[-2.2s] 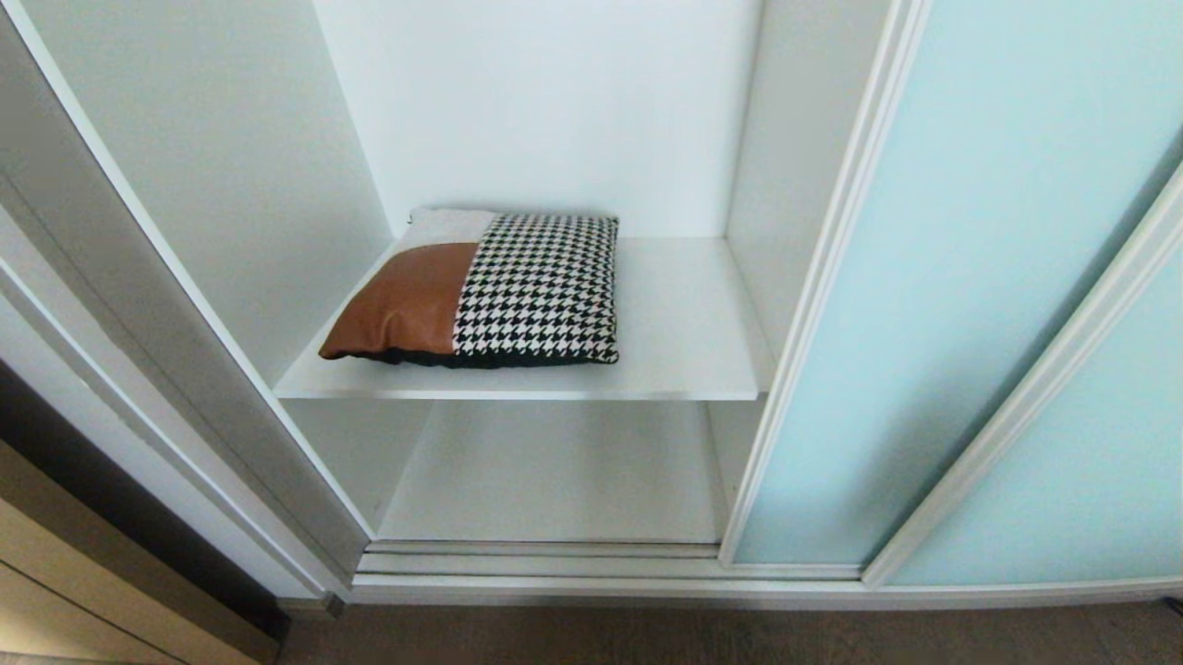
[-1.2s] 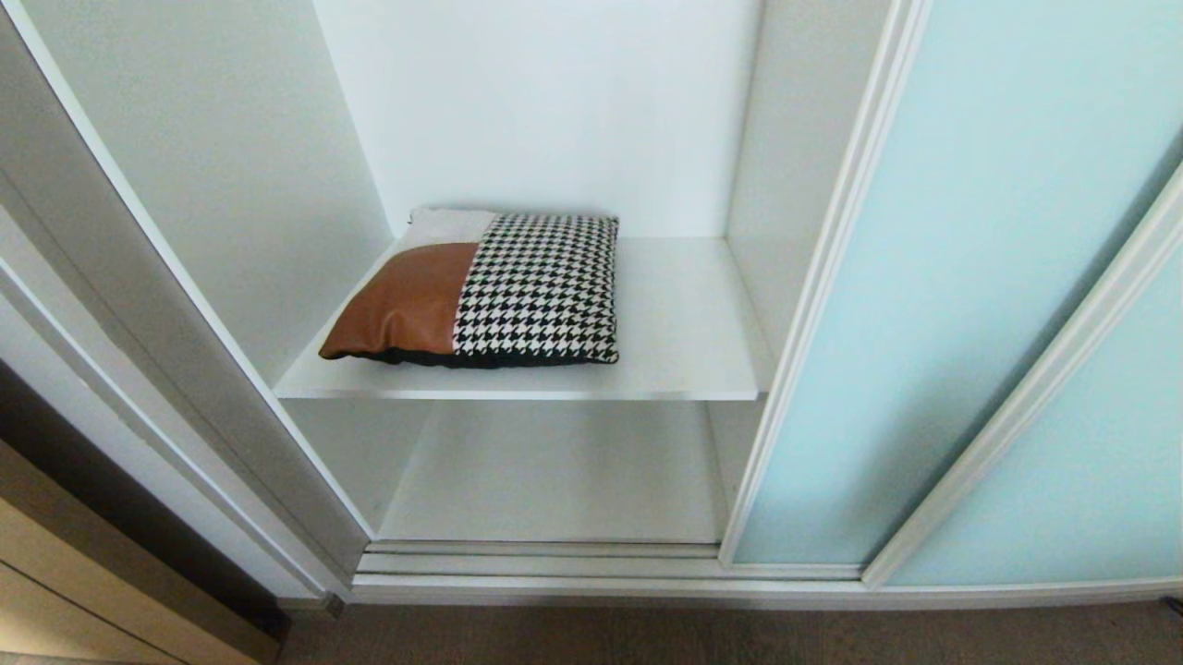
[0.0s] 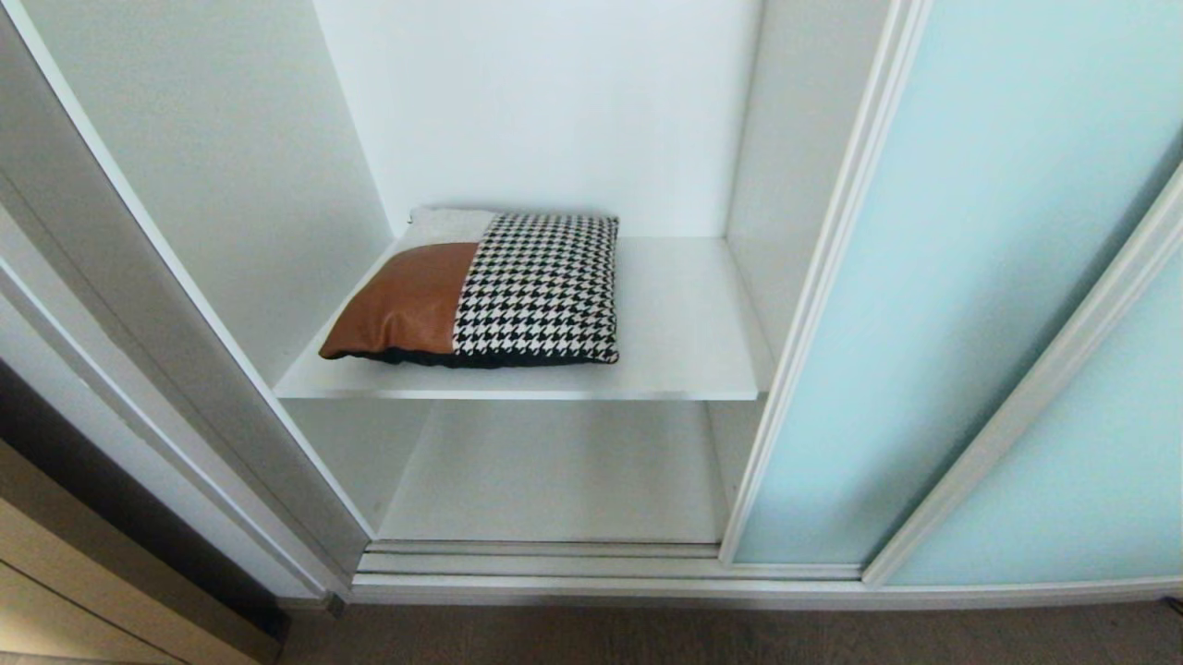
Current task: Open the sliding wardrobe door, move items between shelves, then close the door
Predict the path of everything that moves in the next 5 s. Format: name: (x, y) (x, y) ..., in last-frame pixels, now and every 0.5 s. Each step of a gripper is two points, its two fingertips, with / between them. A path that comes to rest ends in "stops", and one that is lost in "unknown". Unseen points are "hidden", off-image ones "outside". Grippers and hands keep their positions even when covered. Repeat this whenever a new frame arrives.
light blue sliding wardrobe door: (1072, 440) (1072, 440) (1072, 440) (1072, 440) (1072, 440) (1072, 440) (1072, 440) (1072, 440) (1072, 440) (1068, 428) (1061, 402)
robot's right gripper: outside outside outside outside outside (1176, 330)/(1178, 331) (1154, 335)/(1156, 336) (1142, 324)/(1143, 324) (1127, 330)/(1129, 331) (1091, 329)/(1092, 330) (1014, 329)/(1015, 330)

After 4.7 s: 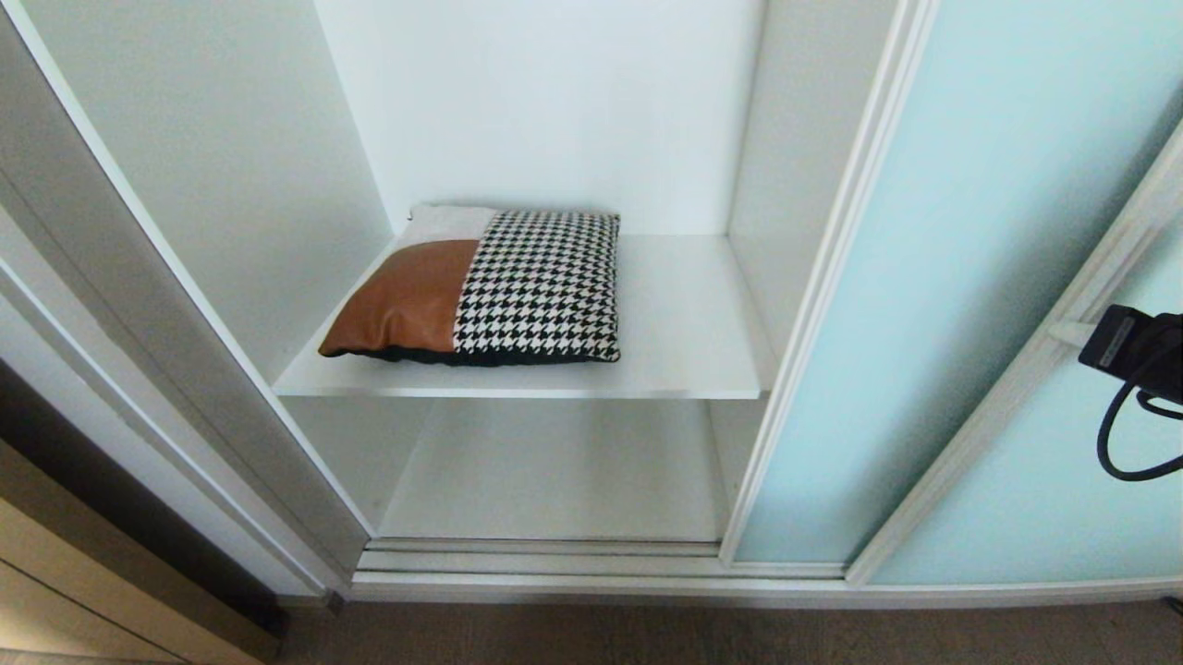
light blue sliding wardrobe door: (1067, 423) (1058, 392) (1042, 356) (1025, 339) (1009, 328) (992, 319) (987, 317) (979, 313) (952, 303) (916, 294) (882, 288)
robot's right gripper: (1068, 326)/(1069, 327) (1001, 335)/(1002, 335) (1060, 322)/(1062, 323) (1026, 319)/(1027, 320) (947, 330)/(948, 331) (896, 313)/(897, 313) (860, 311)/(861, 312) (839, 313)/(840, 314) (776, 330)/(777, 330) (689, 359)/(691, 359) (666, 358)/(667, 358)

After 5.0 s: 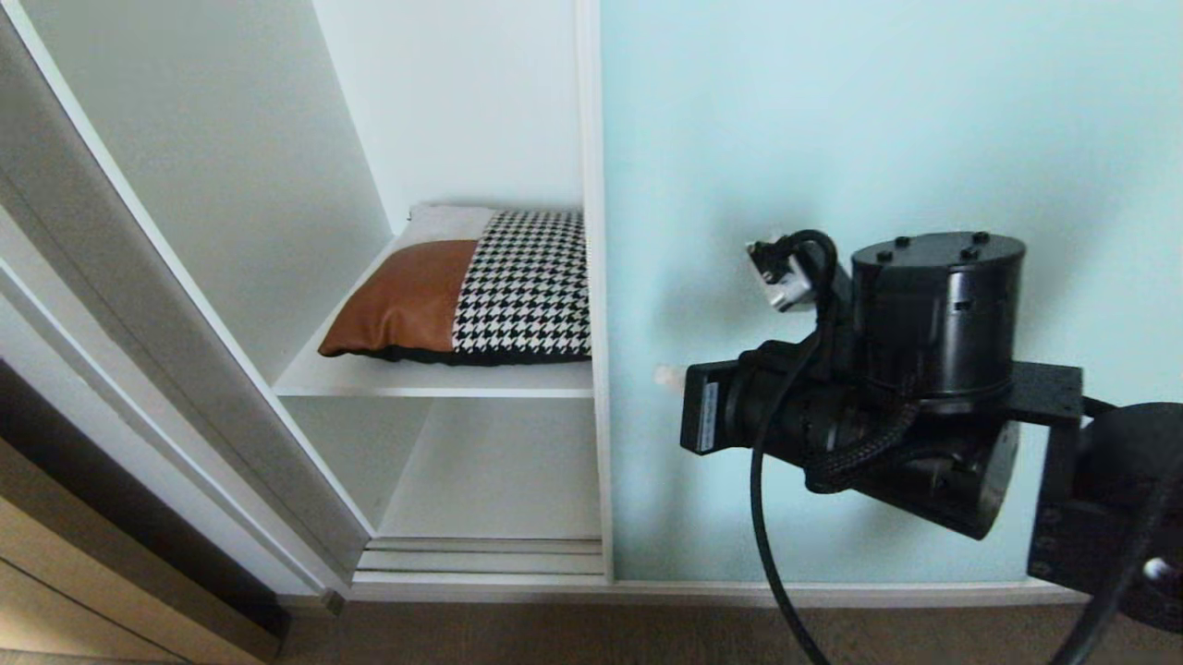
light blue sliding wardrobe door: (882, 288) (872, 286) (863, 284) stops
robot's right gripper: (666, 358)/(667, 358) (798, 301)/(800, 301) (1118, 246)/(1120, 246) outside outside outside outside outside stops

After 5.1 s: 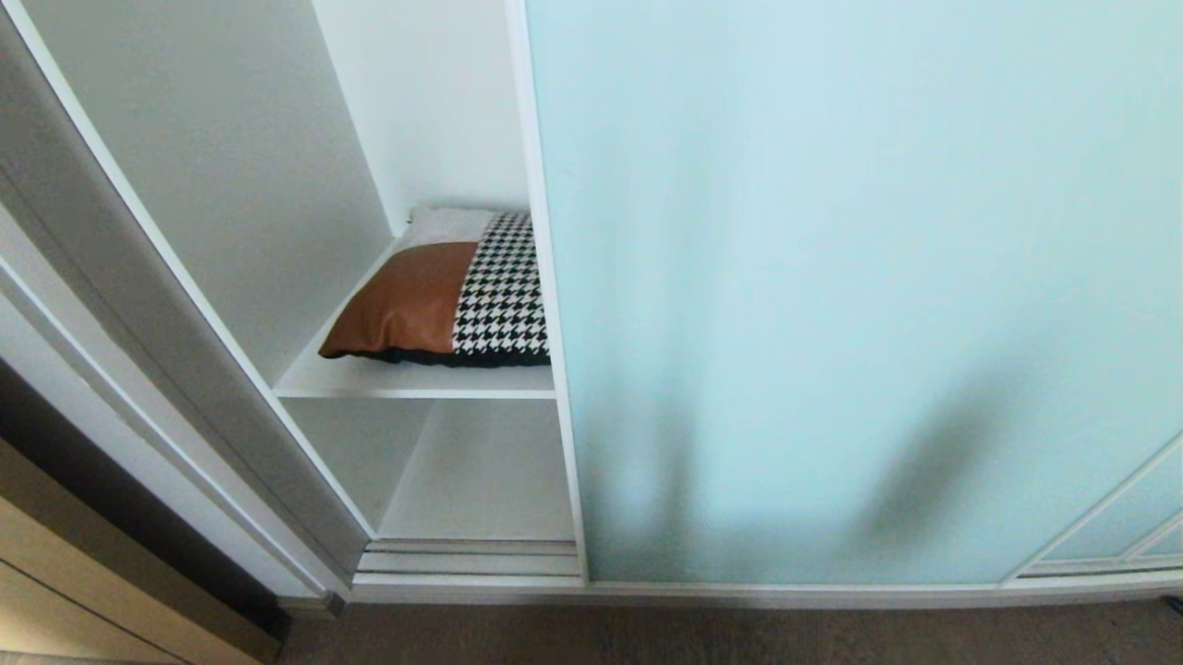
robot's left gripper: outside (19, 154)/(17, 153) (345, 295)/(345, 295) (448, 311)/(449, 311) (478, 263)/(479, 262) (523, 265)/(524, 265) (539, 259)/(540, 258) (541, 254)/(542, 254) (532, 247)/(534, 246) (512, 230)/(513, 229) (485, 228)/(487, 227)

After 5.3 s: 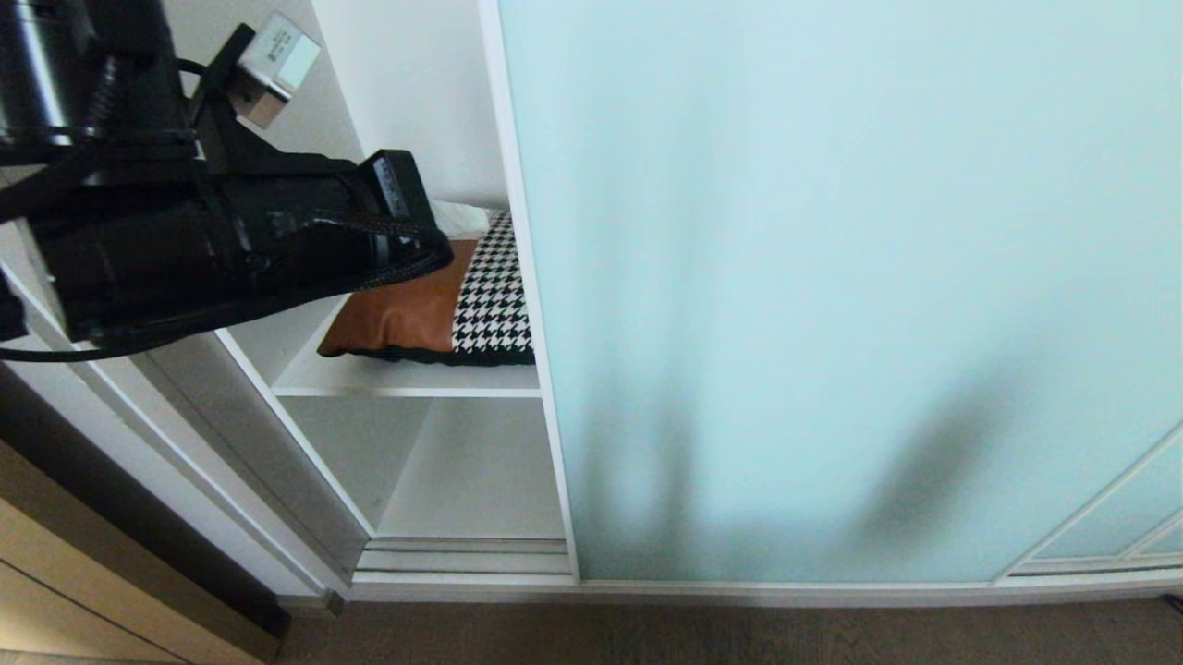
light blue sliding wardrobe door: (841, 281) (841, 281) (841, 281) (838, 280) (816, 276) (772, 270) (704, 263) (634, 258) (584, 257) (551, 260) (538, 262)
robot's left gripper: (474, 211)/(475, 211) (520, 229)/(521, 229) (543, 252)/(544, 251) (528, 258)/(529, 258) (491, 244)/(492, 243) (399, 229)/(400, 228) (312, 239)/(313, 239) (239, 232)/(240, 231) (169, 227)/(170, 226) (110, 206)/(111, 205) (65, 214)/(66, 213)

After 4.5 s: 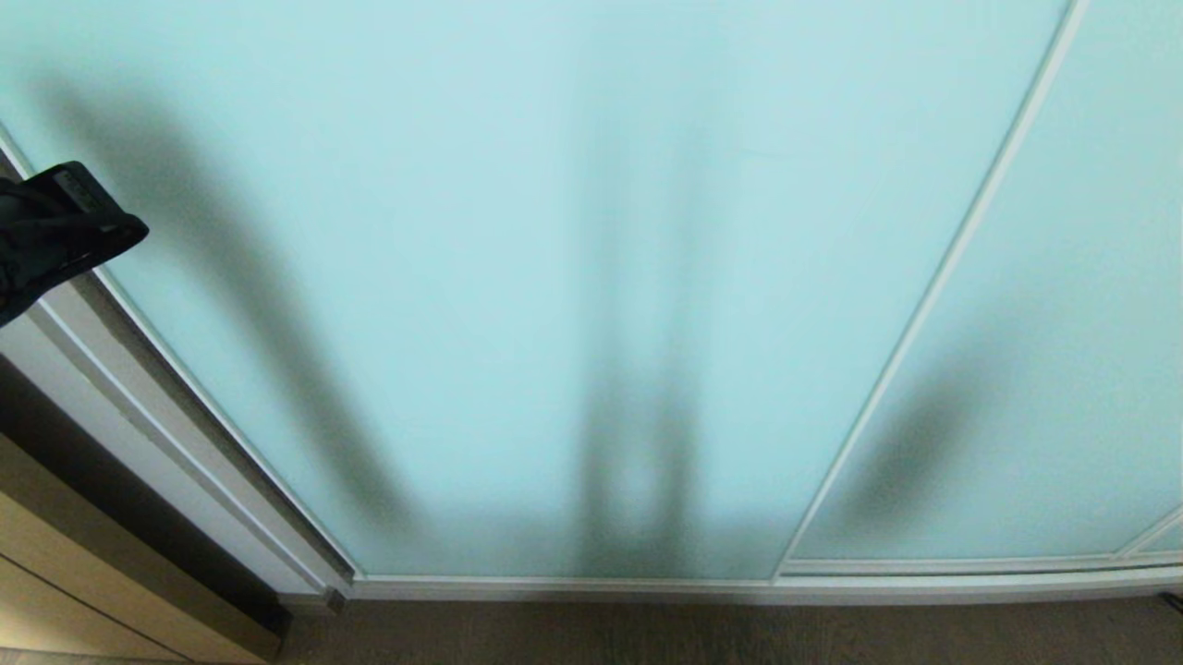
robot's left gripper: (105, 206)/(107, 205) (62, 214)/(64, 214) (44, 215)/(46, 214) (89, 230)/(90, 230) (103, 406)/(105, 406) (126, 579)/(127, 580) (94, 615)/(96, 616) (53, 663)/(55, 663) outside outside outside

